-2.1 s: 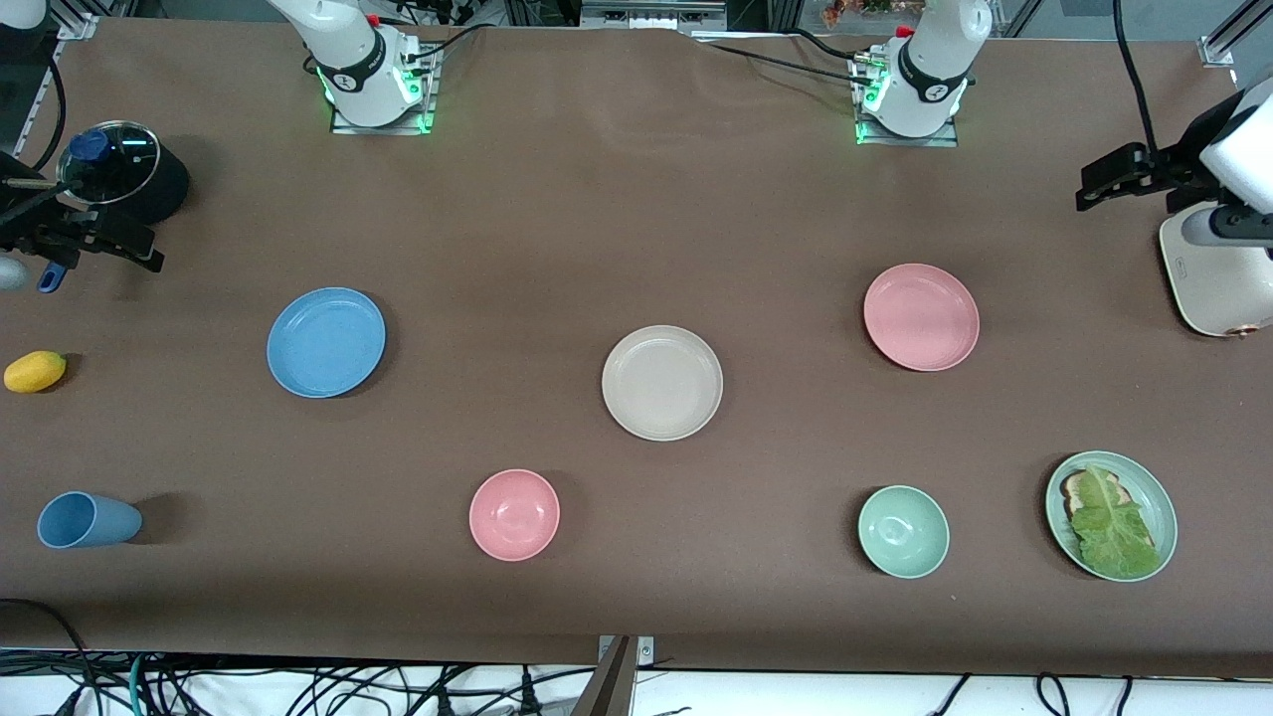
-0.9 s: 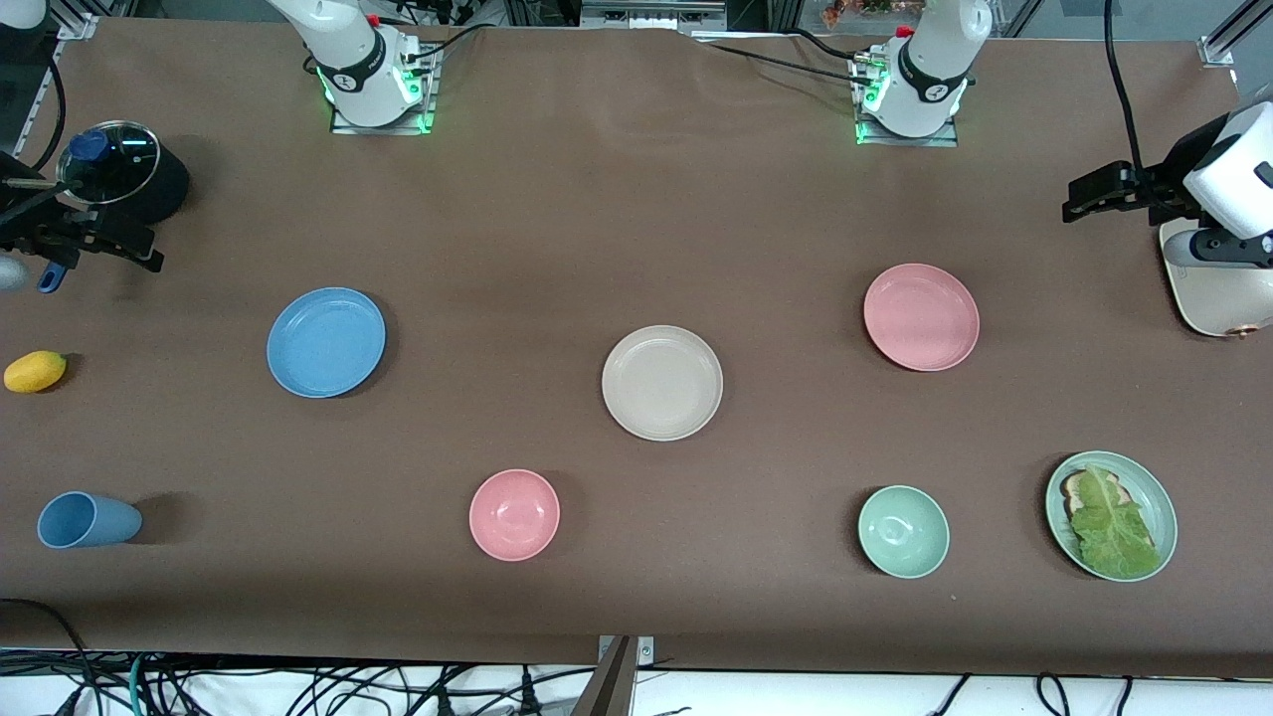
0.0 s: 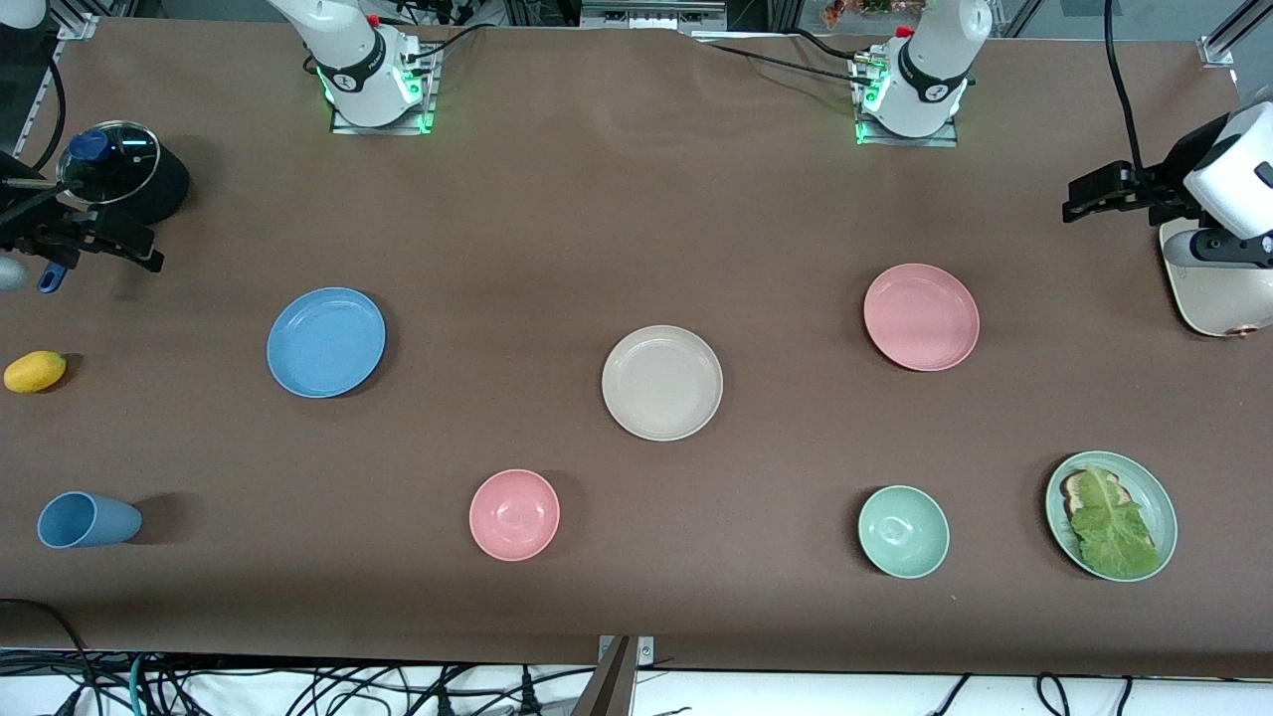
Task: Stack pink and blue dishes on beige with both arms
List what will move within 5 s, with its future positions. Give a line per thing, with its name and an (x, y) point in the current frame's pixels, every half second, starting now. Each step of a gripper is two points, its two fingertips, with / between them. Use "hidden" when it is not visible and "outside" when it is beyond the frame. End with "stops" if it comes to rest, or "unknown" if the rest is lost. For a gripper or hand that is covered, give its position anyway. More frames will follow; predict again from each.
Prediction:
robot's left gripper: (1068, 212)/(1147, 216) (1068, 212)/(1147, 216) (1071, 214)/(1149, 217) (1038, 262)/(1111, 265) (1005, 335)/(1070, 336) (991, 351)/(1051, 350) (1010, 377)/(1060, 376) (982, 353)/(1029, 357) (976, 324)/(1023, 331) (970, 322)/(1011, 336) (960, 324)/(999, 337)

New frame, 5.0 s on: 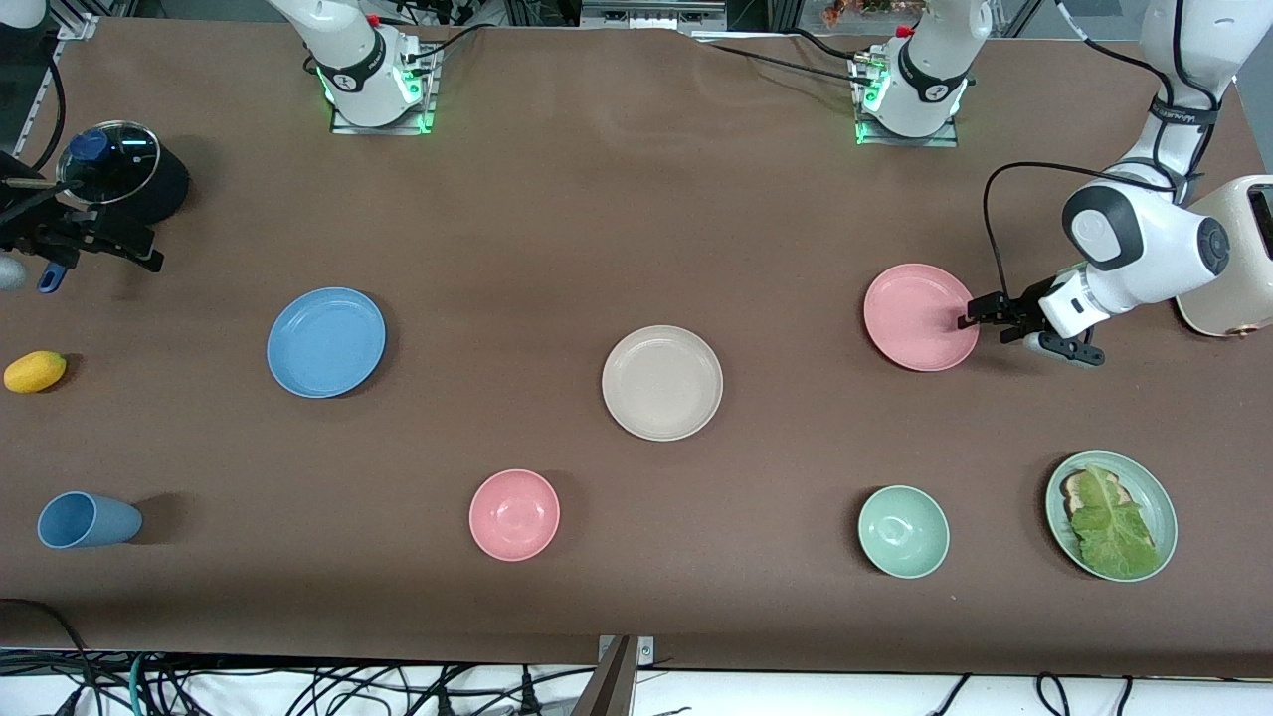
pink plate: (921, 316) (921, 316) (921, 316) (921, 316) (920, 315) (911, 307) (898, 314) (845, 324) (778, 341) (725, 360) (697, 368)
robot's left gripper: (961, 324)/(1001, 337) (951, 325)/(988, 337) (954, 329)/(977, 337) (955, 315)/(986, 326) (950, 309)/(967, 315) (958, 313)/(960, 314) (957, 318)/(959, 319) (897, 322)/(899, 322) (833, 329)/(835, 329) (772, 344)/(774, 344) (729, 347)/(732, 346)

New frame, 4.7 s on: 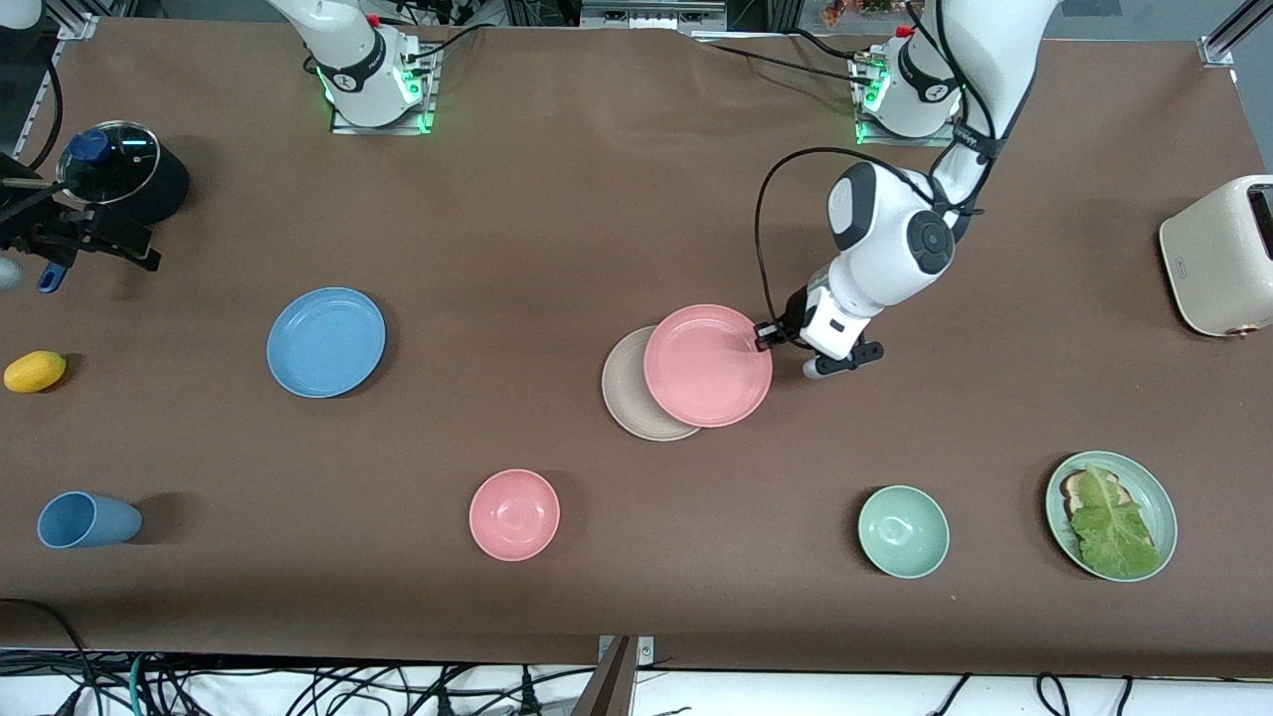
pink plate: (708, 366) (692, 370) (675, 373) (664, 377) stops
blue plate: (326, 342) (326, 342) (326, 342) (326, 342) (326, 342) (326, 342) (326, 342) (326, 342) (326, 342) (331, 347) (370, 354)
robot's left gripper: (756, 345)/(759, 345) (719, 347)/(721, 346) (709, 345)/(712, 344) (708, 348)/(718, 344) (716, 358)/(739, 350) (788, 365)/(826, 360) (879, 388)/(920, 390) (969, 398)/(1025, 398) (1010, 362)/(1074, 364) (1057, 271)/(1127, 273) (1080, 212)/(1154, 214)
robot's right gripper: (76, 260)/(153, 264) (76, 260)/(152, 264) (76, 260)/(152, 264) (78, 260)/(154, 264) (84, 254)/(156, 261) (144, 292)/(205, 298) (191, 326)/(237, 328) (244, 344)/(281, 342) (268, 343)/(286, 342) (280, 344)/(282, 344) (303, 361)/(305, 360)

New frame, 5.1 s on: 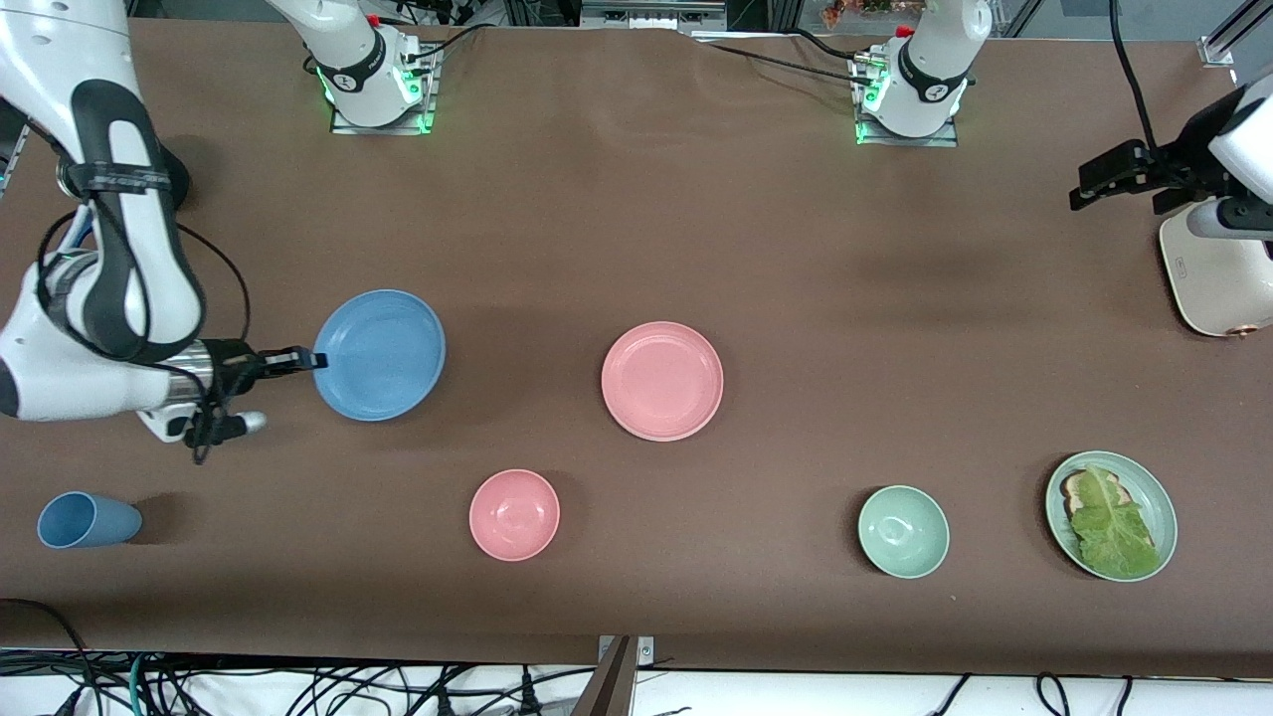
blue plate: (380, 356) (480, 360) (581, 364) (662, 369) stops
robot's right gripper: (321, 360)/(323, 360) (468, 356)/(470, 356) (580, 354)/(582, 354) (603, 357)/(605, 357) (589, 363)/(604, 364) (486, 383)/(544, 390) (287, 340)/(357, 347) (141, 274)/(217, 283) (128, 241)/(205, 247) (117, 234)/(193, 241) (115, 236)/(191, 242)

